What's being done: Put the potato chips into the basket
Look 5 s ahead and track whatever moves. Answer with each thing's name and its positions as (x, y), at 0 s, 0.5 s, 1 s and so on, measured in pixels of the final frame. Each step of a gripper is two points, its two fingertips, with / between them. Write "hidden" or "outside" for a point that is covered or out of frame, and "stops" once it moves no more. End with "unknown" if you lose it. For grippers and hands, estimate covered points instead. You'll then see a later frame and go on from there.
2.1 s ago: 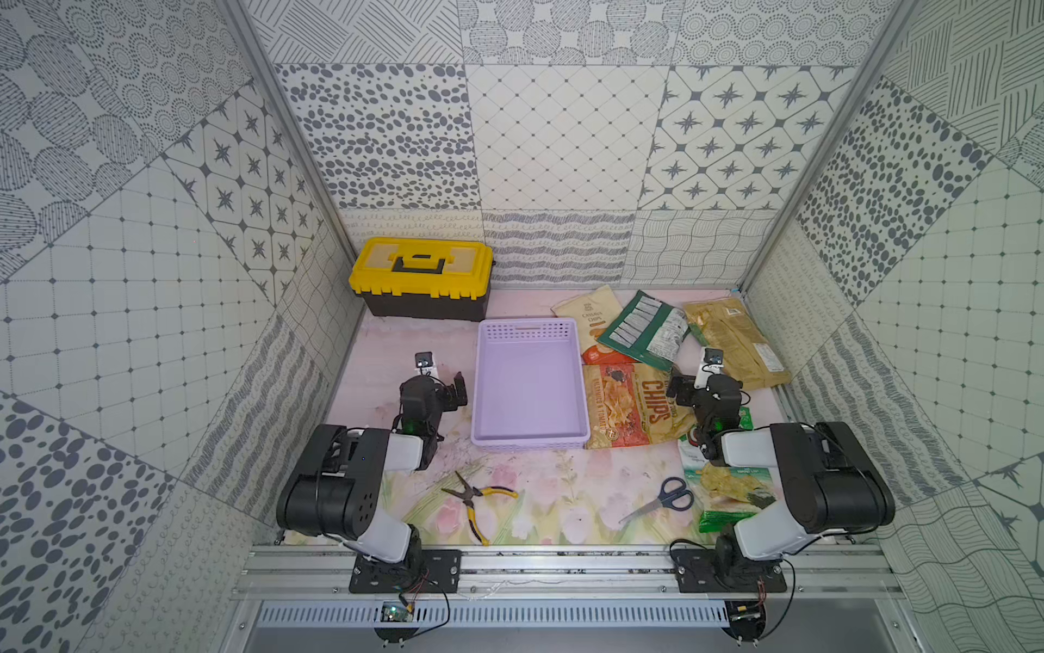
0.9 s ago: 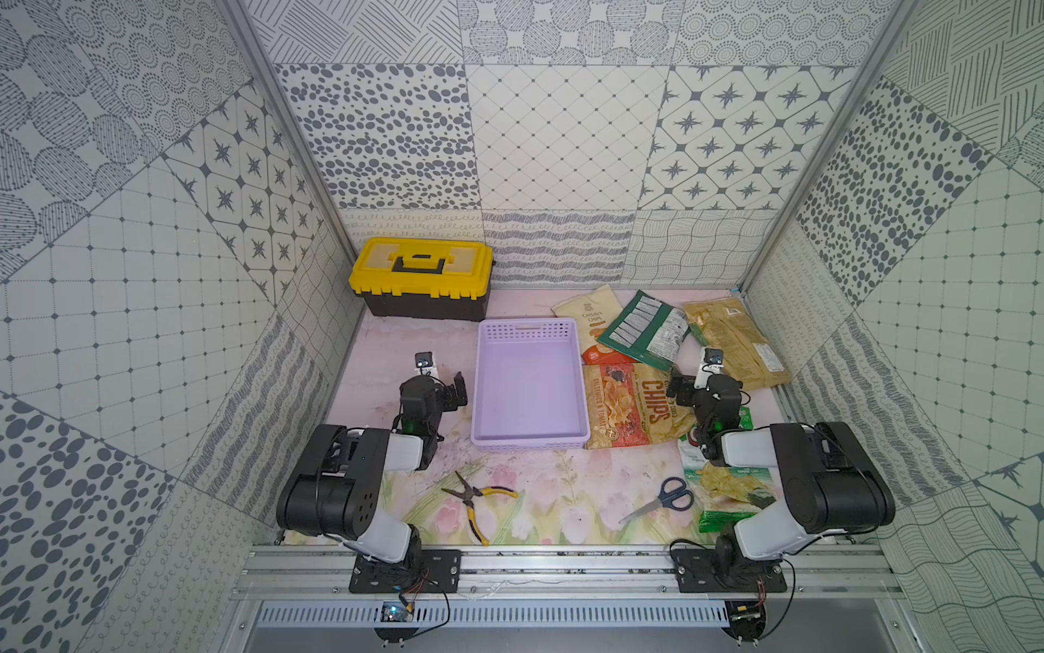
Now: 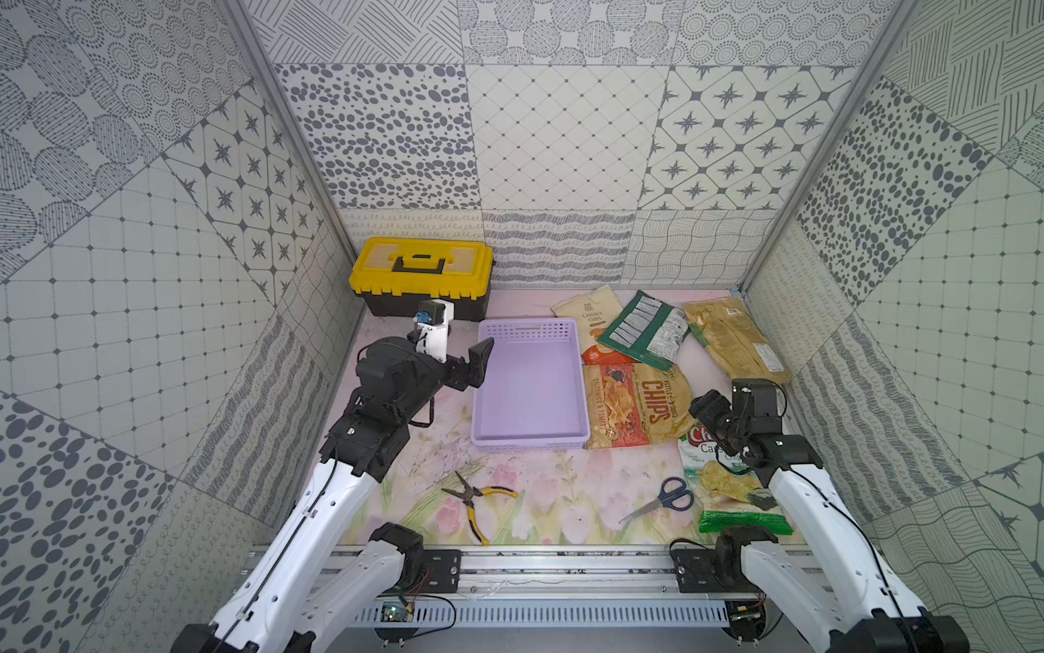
tan and red kettle chips bag: (638, 403) (638, 403) (638, 403) (644, 387) (627, 357) (603, 325) (502, 354) (501, 374) (517, 374) (540, 369) (528, 379)
left gripper: (467, 353)/(493, 340) (480, 398)/(507, 392) (480, 402)/(506, 397) (480, 400)/(505, 394) (475, 400)/(499, 392) (469, 400)/(494, 390) (437, 385)/(458, 379) (430, 383)/(449, 377) stops
right gripper: (690, 410)/(706, 392) (669, 436)/(688, 420) (657, 436)/(675, 416) (668, 396)/(674, 388) (639, 353)/(643, 347) (600, 312)/(603, 308) (517, 338)/(519, 333) (534, 355)/(536, 350) (556, 361)/(558, 356) (569, 354)/(571, 349) (543, 375)/(546, 372)

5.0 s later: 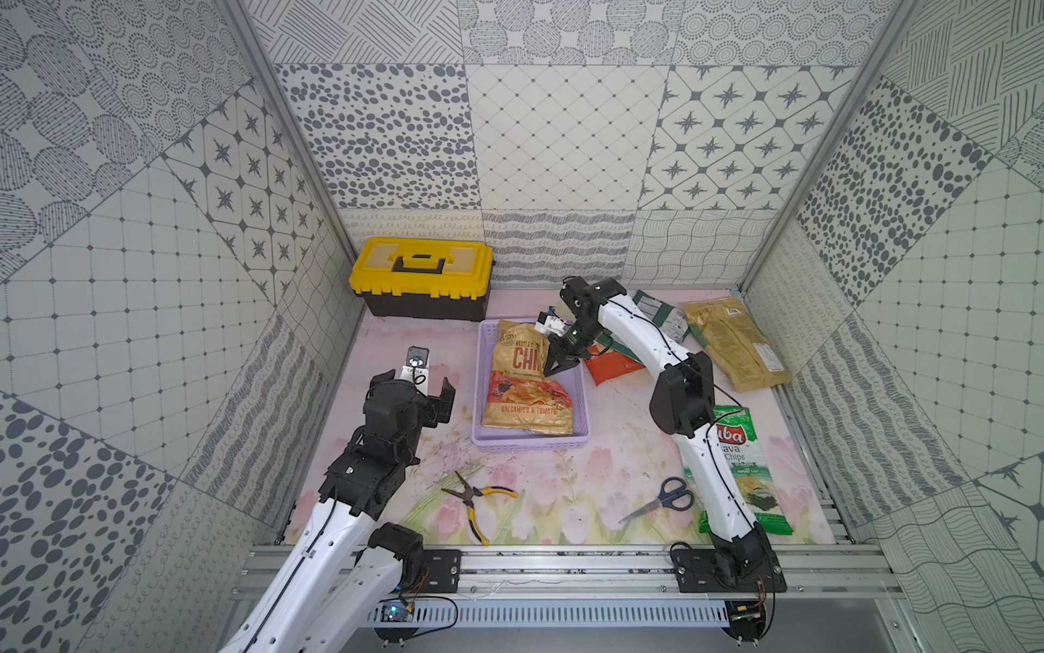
green Chuba cassava chips bag: (729, 467) (729, 467) (729, 467) (729, 467) (729, 467) (729, 467) (729, 467) (730, 467) (733, 468) (735, 457) (728, 402)
left gripper: (429, 382)/(445, 375) (429, 382)/(445, 375) (429, 382)/(445, 375) (429, 382)/(447, 375) (452, 361)/(473, 356) (534, 380)/(551, 373) (633, 421)/(643, 407) (682, 454)/(690, 441) (690, 462)/(696, 453) (710, 447)/(712, 441) (734, 410)/(736, 405)
right gripper: (543, 375)/(546, 372) (545, 374)/(553, 371) (509, 354)/(525, 356) (512, 364)/(528, 366) (564, 330)/(569, 310) (680, 382)/(698, 363) (712, 389)/(734, 372) (730, 385)/(751, 367) (728, 385)/(749, 367) (730, 384)/(751, 366) (752, 382)/(769, 360)

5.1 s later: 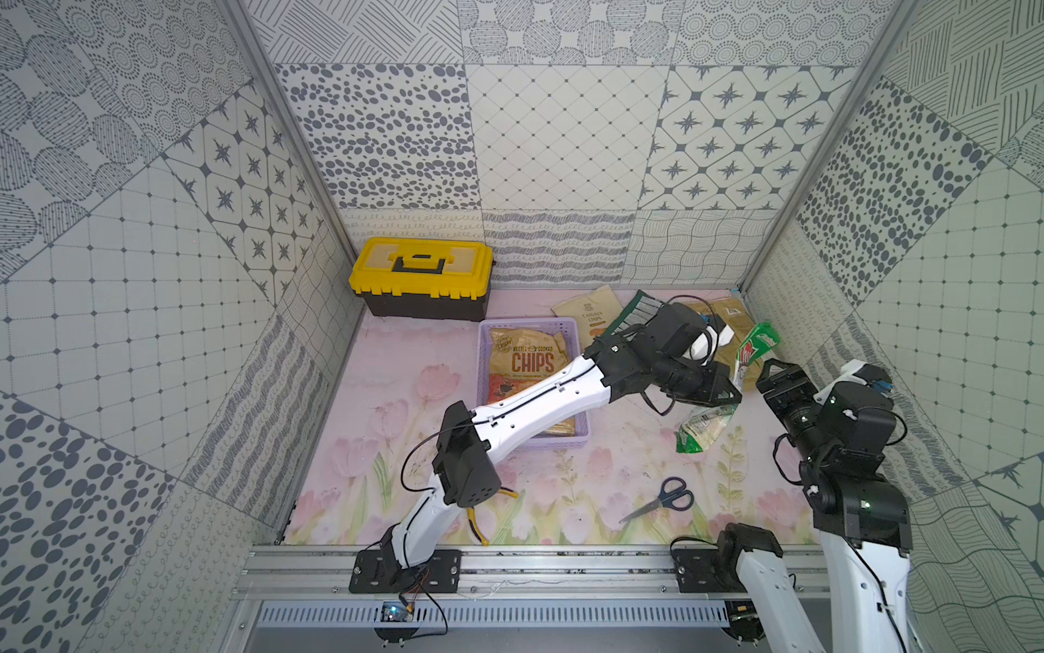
green Chuba cassava chips bag: (726, 389) (671, 381) (616, 374) (569, 386) (553, 380) (541, 379) (537, 374) (534, 376) (530, 378) stops
left gripper: (739, 402)/(741, 397) (669, 392)/(671, 387) (600, 382)/(601, 377) (545, 381)/(546, 376) (522, 376)/(524, 371) (510, 376)/(512, 370) (506, 371)/(511, 359) (496, 364)/(503, 349) (486, 357)/(496, 339) (479, 350)/(492, 330) (493, 353)/(508, 333)
right gripper: (757, 382)/(773, 359) (755, 378)/(767, 353) (752, 375)/(761, 347) (743, 373)/(747, 345) (738, 375)/(742, 348) (735, 375)/(738, 349) (729, 374)/(732, 348) (640, 381)/(648, 366) (551, 388)/(563, 384) (498, 388)/(513, 391) (561, 360)/(576, 357)

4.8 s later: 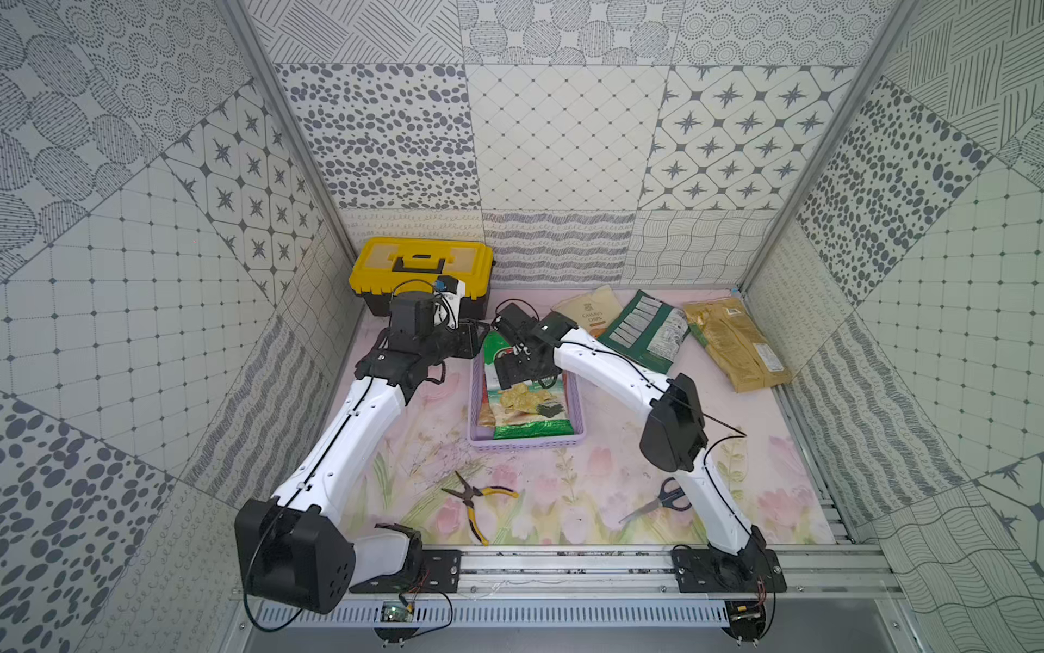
dark green chips bag: (646, 331) (646, 331) (646, 331) (644, 330) (641, 333) (607, 329) (573, 325) (554, 349) (535, 374) (521, 393) (522, 392)
left gripper: (478, 346)/(493, 325) (516, 362)/(532, 344) (519, 362)/(537, 346) (524, 364)/(540, 349) (524, 364)/(540, 349) (503, 359)/(519, 343) (483, 354)/(498, 336) (464, 348)/(480, 334) (444, 341)/(463, 332) (429, 336)/(449, 330) (433, 336)/(452, 329)
right gripper: (498, 382)/(514, 385) (656, 328)/(670, 313) (662, 331)/(677, 315) (664, 340)/(670, 331) (667, 325)/(672, 318) (628, 314)/(632, 309) (589, 304)/(592, 299) (571, 323)/(575, 318) (554, 342)/(557, 337) (537, 364)/(541, 358) (533, 386)/(539, 374)

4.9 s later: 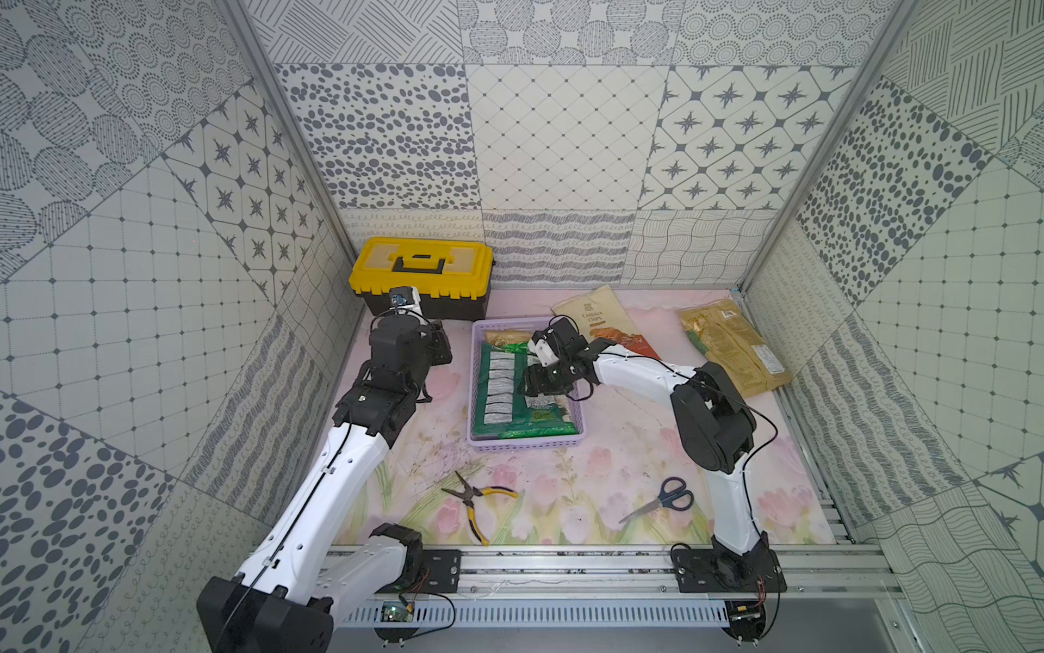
golden chips bag with white label: (734, 346) (734, 346) (734, 346) (734, 346) (734, 346) (734, 346) (715, 335) (671, 322) (608, 306) (572, 342) (562, 341)
left gripper: (429, 336)/(449, 330) (459, 336)/(476, 324) (564, 349)/(574, 336) (588, 368)/(596, 358) (587, 377)/(595, 371) (586, 377)/(594, 371) (584, 377)/(592, 371) (573, 364)/(581, 354) (528, 339)/(538, 327) (495, 328)/(504, 315) (476, 321)/(486, 308)
right gripper: (525, 393)/(530, 382) (584, 342)/(596, 326) (670, 349)/(690, 355) (692, 365)/(712, 372) (697, 366)/(713, 372) (698, 366)/(710, 371) (693, 348)/(698, 351) (670, 328)/(673, 325) (611, 305)/(613, 301) (575, 333)/(578, 328) (565, 340)/(568, 335)

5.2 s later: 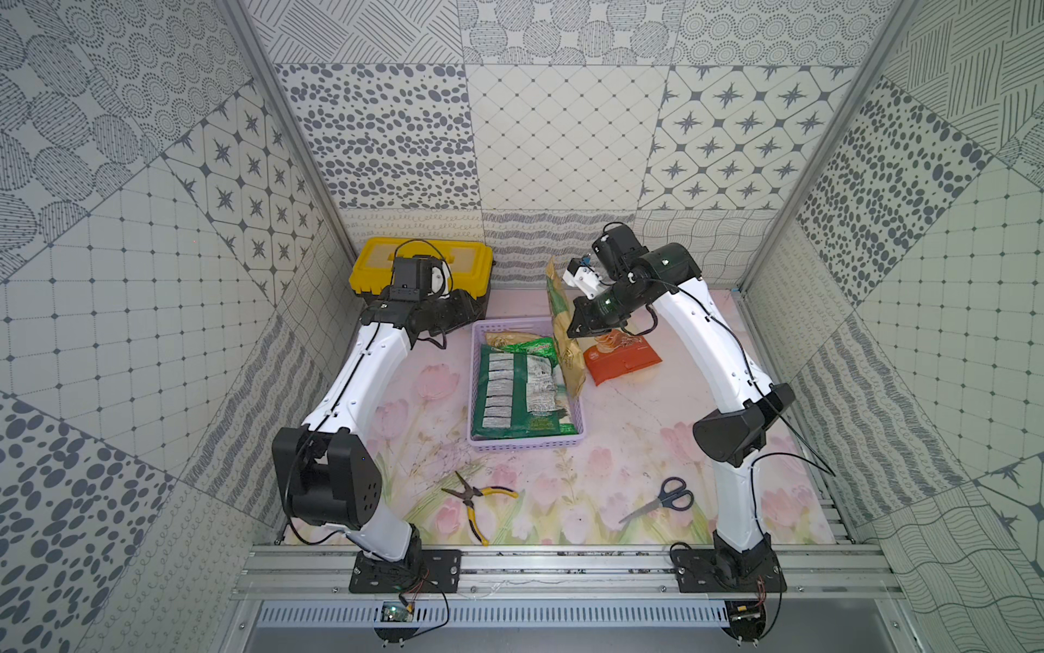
golden chips bag with white label: (564, 331) (532, 357) (523, 363) (520, 368) (520, 369) stops
left gripper: (473, 320)/(483, 307) (471, 320)/(481, 306) (465, 317)/(475, 303) (462, 315)/(471, 300) (463, 318)/(473, 303) (477, 332)/(488, 320) (511, 353)/(523, 342) (518, 350)/(529, 338) (511, 335)/(521, 324) (501, 326)/(511, 315) (496, 326)/(506, 315)
right gripper: (568, 336)/(571, 331) (521, 369)/(524, 365) (493, 374)/(499, 367) (495, 370)/(506, 357) (515, 386)/(525, 374) (513, 402)/(523, 392) (518, 402)/(527, 391) (558, 360)/(569, 346) (583, 345)/(598, 338) (583, 355)/(600, 355) (584, 358)/(600, 359)

